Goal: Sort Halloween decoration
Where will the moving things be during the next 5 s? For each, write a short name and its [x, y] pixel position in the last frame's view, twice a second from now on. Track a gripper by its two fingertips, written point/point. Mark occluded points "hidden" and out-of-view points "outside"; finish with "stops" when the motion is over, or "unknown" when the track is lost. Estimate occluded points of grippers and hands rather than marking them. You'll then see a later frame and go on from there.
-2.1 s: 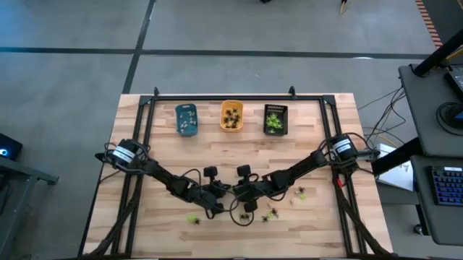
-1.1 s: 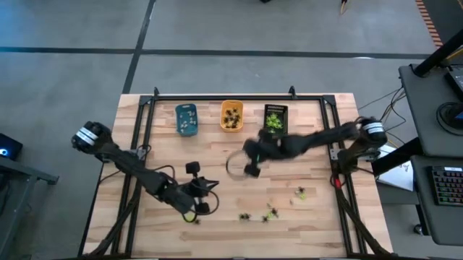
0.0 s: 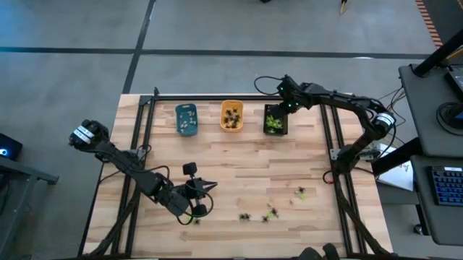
robot's left gripper: [217, 183]/[217, 183] [217, 183]/[217, 183] [221, 194]/[221, 194] [229, 206]/[229, 208] [239, 217]/[239, 227] [242, 214]/[242, 224] [244, 211]/[244, 219] [244, 212]/[243, 221] [243, 215]/[243, 220] [243, 216]/[243, 218] [244, 214]/[244, 215]
robot's right gripper: [282, 110]/[284, 110] [275, 114]/[278, 113] [265, 153]/[266, 150] [261, 213]/[261, 210] [255, 231]/[255, 227] stops

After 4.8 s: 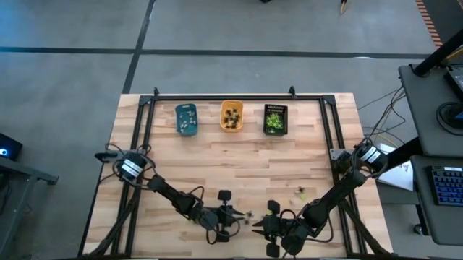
robot's left gripper: [244, 215]/[244, 217] [244, 217]/[244, 218] [239, 214]/[239, 217] [227, 202]/[227, 205] [215, 198]/[215, 201] [214, 197]/[214, 200] [214, 197]/[214, 200] [214, 197]/[214, 200] [214, 197]/[214, 200] [220, 210]/[221, 213] [233, 225]/[233, 227]
robot's right gripper: [253, 230]/[253, 227] [253, 230]/[253, 227] [250, 227]/[250, 222] [247, 226]/[247, 216] [245, 227]/[246, 217] [248, 226]/[248, 217] [248, 224]/[248, 221] [248, 222]/[248, 222] [245, 220]/[245, 219] [252, 237]/[252, 237] [264, 233]/[264, 233]

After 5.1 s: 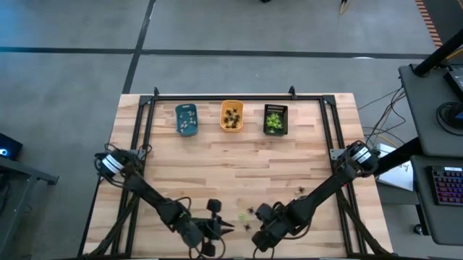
robot's left gripper: [234, 227]/[234, 229] [242, 230]/[242, 232] [245, 224]/[245, 226] [246, 224]/[246, 227] [245, 225]/[245, 227] [245, 225]/[245, 227] [245, 225]/[245, 227] [245, 225]/[245, 227] [244, 225]/[243, 229] [243, 230]/[242, 233] [243, 228]/[243, 230]
robot's right gripper: [263, 232]/[263, 232] [259, 230]/[259, 230] [257, 230]/[258, 229] [253, 228]/[257, 226] [250, 229]/[255, 226] [247, 229]/[252, 225] [246, 229]/[250, 226] [249, 227]/[249, 227] stops

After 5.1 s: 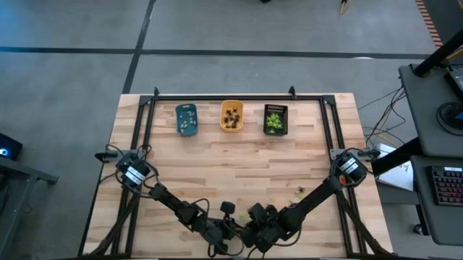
black toy spider: hidden hidden hidden hidden hidden hidden [242, 225] [242, 225] [235, 212] hidden hidden
robot's left gripper: [243, 228]/[243, 230] [243, 227]/[243, 229] [243, 227]/[243, 229] [243, 227]/[243, 228] [243, 227]/[243, 228] [243, 227]/[243, 228] [241, 226]/[241, 228] [237, 219]/[237, 221] [227, 213]/[227, 214] [210, 194]/[210, 196] [201, 176]/[202, 178]
robot's right gripper: [247, 225]/[247, 225] [250, 227]/[254, 222] [247, 232]/[252, 226] [245, 231]/[250, 226] [244, 229]/[247, 226] [246, 226]/[246, 226] [246, 225]/[246, 225] [245, 224]/[245, 224] [239, 215]/[239, 215] [225, 172]/[225, 172] [233, 111]/[233, 111]

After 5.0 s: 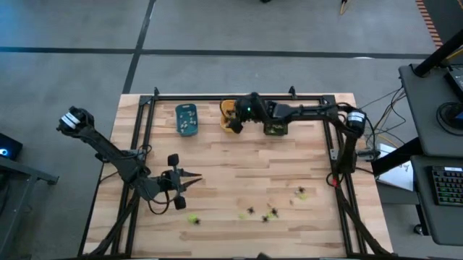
green toy spider: [192, 218] [192, 218] [192, 218] [192, 218] [192, 218] [192, 218] [192, 218] [192, 216] [192, 215] [194, 213] [200, 208]
robot's left gripper: [201, 176]/[202, 178] [203, 176]/[204, 178] [205, 190]/[205, 192] [195, 206]/[195, 208] [187, 218]/[187, 222] [189, 216]/[189, 224] [188, 216]/[189, 223] [187, 217]/[187, 217] [187, 217]/[187, 217] [189, 214]/[189, 214] [198, 207]/[198, 207]
robot's right gripper: [233, 111]/[233, 111] [232, 113]/[233, 112] [227, 124]/[229, 121] [221, 164]/[222, 160] [225, 190]/[225, 185] [225, 190]/[225, 185] [225, 190]/[224, 185] [225, 189]/[224, 185] [225, 189]/[224, 185] [218, 194]/[217, 189] [211, 202]/[208, 193]

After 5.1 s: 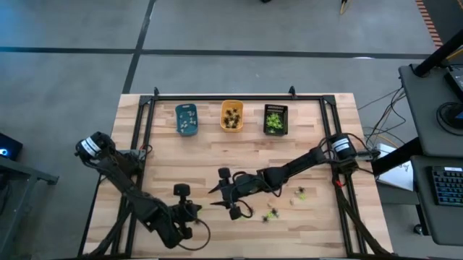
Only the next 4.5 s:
green toy spider: [201, 207] [209, 204] [210, 203] [215, 186] [220, 169] hidden hidden hidden [273, 123] hidden
robot's right gripper: [211, 203]/[208, 193] [211, 206]/[209, 197] [211, 202]/[210, 201] [211, 202]/[211, 202] [218, 178]/[218, 177] [250, 120]/[250, 120] [277, 109]/[277, 109] [276, 111]/[277, 108] [272, 112]/[274, 110] [262, 139]/[263, 135]

